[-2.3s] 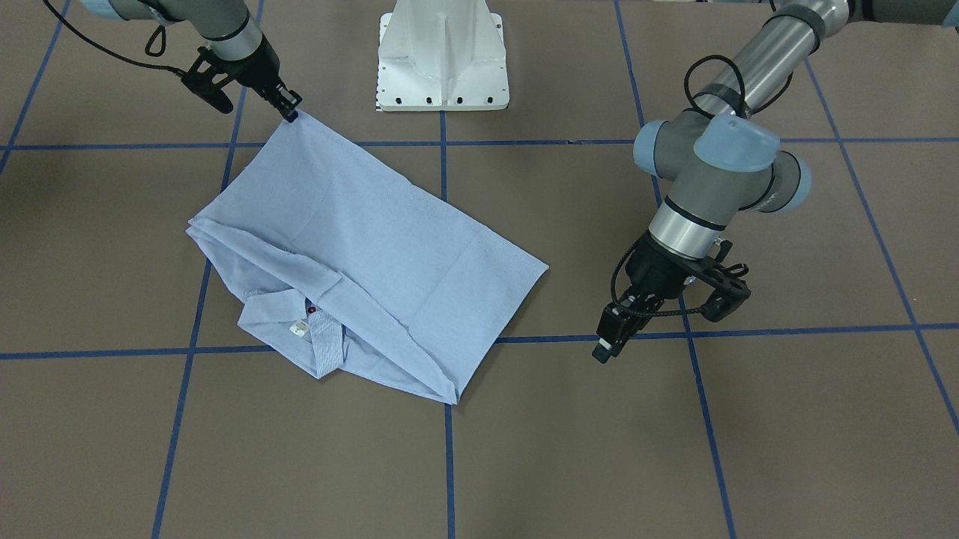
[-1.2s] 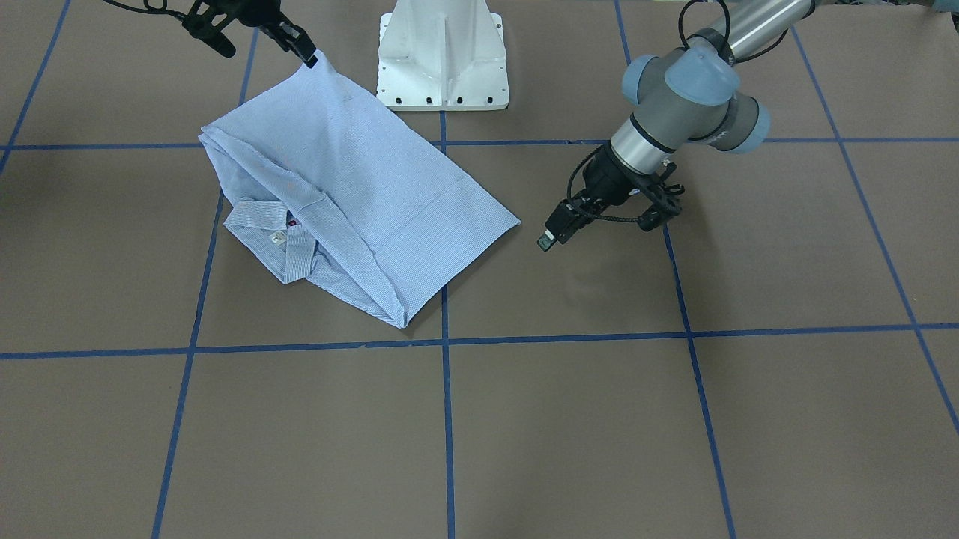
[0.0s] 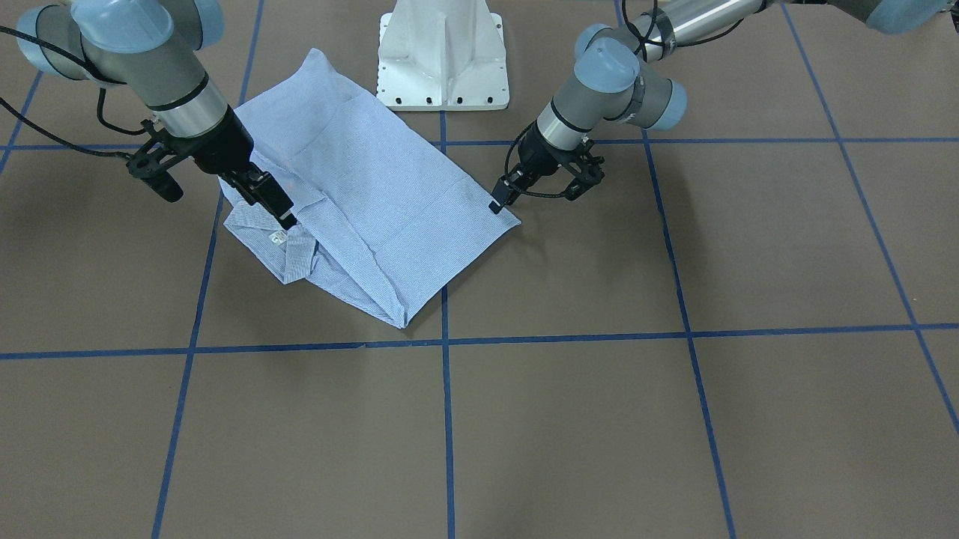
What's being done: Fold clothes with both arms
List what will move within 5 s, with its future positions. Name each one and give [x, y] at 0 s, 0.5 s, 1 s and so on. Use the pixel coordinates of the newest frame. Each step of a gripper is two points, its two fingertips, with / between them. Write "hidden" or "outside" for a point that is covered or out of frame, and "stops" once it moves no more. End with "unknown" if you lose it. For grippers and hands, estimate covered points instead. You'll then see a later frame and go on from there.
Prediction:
light blue striped shirt: [351, 195] [367, 206] [383, 217] [408, 245] [445, 298] stops
robot's left gripper: [506, 204]/[491, 213] [499, 212]/[496, 214] [505, 221]/[504, 221] [548, 310]/[548, 310] [557, 413]/[555, 414] [588, 384]/[566, 390] [645, 323]/[626, 326] [674, 312]/[655, 315] stops
robot's right gripper: [291, 226]/[258, 204] [290, 231]/[257, 207] [288, 232]/[257, 209] [288, 235]/[256, 211] [298, 236]/[265, 213] [357, 237]/[320, 217] [400, 220]/[351, 214] [414, 228]/[363, 231] [408, 241]/[359, 245] [371, 246]/[320, 251] [324, 238]/[270, 243]

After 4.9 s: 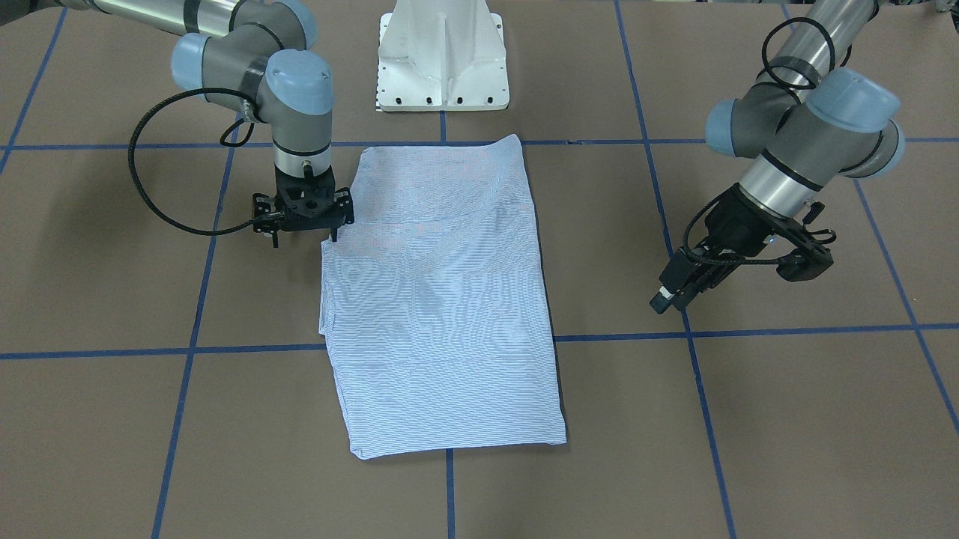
robot's left gripper: [674, 308]/[655, 310] [671, 299]/[652, 302] [671, 298]/[652, 301] [673, 300]/[653, 303] [674, 300]/[654, 303] [677, 300]/[658, 303] [678, 299]/[658, 302] [678, 299]/[658, 302] [680, 295]/[661, 298] [664, 272]/[648, 276] [577, 197]/[566, 203]
robot's right gripper: [333, 240]/[280, 245] [321, 230]/[267, 233] [368, 204]/[323, 190] [395, 177]/[367, 153] [394, 169]/[372, 144] [390, 169]/[374, 144] [389, 167]/[376, 146] [384, 164]/[380, 156] [384, 159]/[383, 157] stops

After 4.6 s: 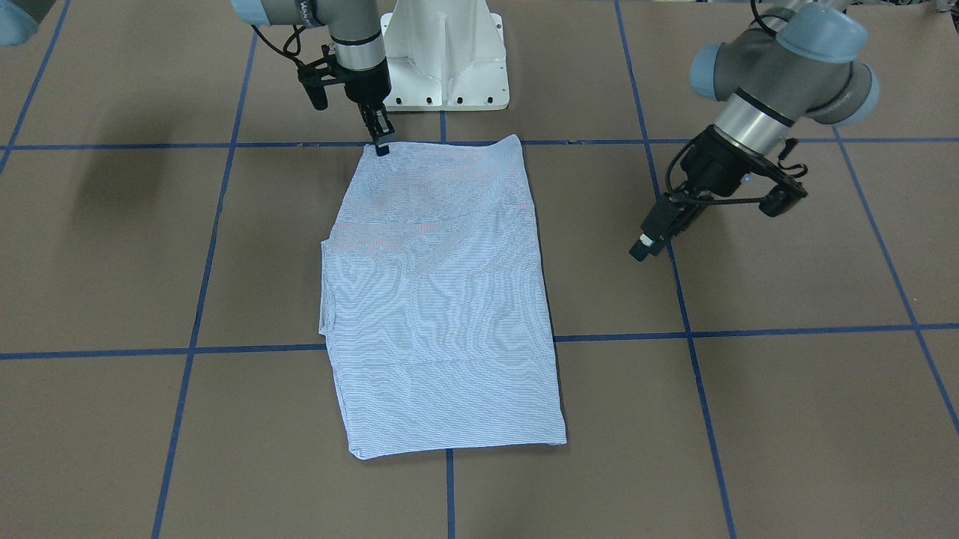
light blue striped shirt: [442, 302] [442, 301] [441, 300] [441, 300] [441, 299] [436, 279] [430, 257] [430, 265] [433, 287] [436, 310] [439, 319]
robot's left gripper: [647, 255]/[633, 259] [566, 188]/[555, 195] [538, 167]/[526, 174] [526, 162]/[514, 168] [522, 161]/[514, 165] [514, 157]/[514, 157] [500, 112]/[500, 112] [504, 129]/[503, 130] [532, 206]/[532, 207] [536, 270]/[535, 270] [577, 354]/[570, 360]
robot's right gripper: [383, 155]/[383, 154] [385, 152]/[384, 151] [386, 150]/[386, 149] [388, 146]/[387, 145] [388, 144]/[387, 143] [382, 141]/[382, 140] [362, 111]/[361, 110] [351, 129]/[351, 128] [350, 216]/[349, 214] [363, 290]/[362, 288] [378, 368]/[369, 356]

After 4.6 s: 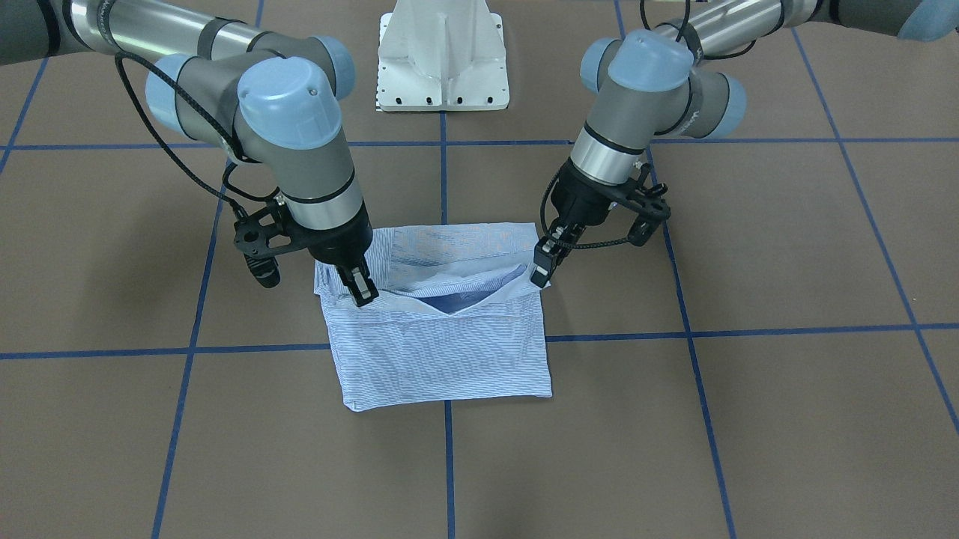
robot's left gripper: [539, 285]/[538, 286] [594, 366]/[583, 377] [649, 381]/[617, 407] [722, 374]/[674, 385] [877, 346]/[815, 335] outside/[936, 286] outside outside stops
robot's right gripper: [364, 302]/[363, 300] [372, 389]/[358, 373] [317, 451]/[273, 411] [196, 460]/[144, 430] [26, 433]/outside outside outside outside outside outside outside

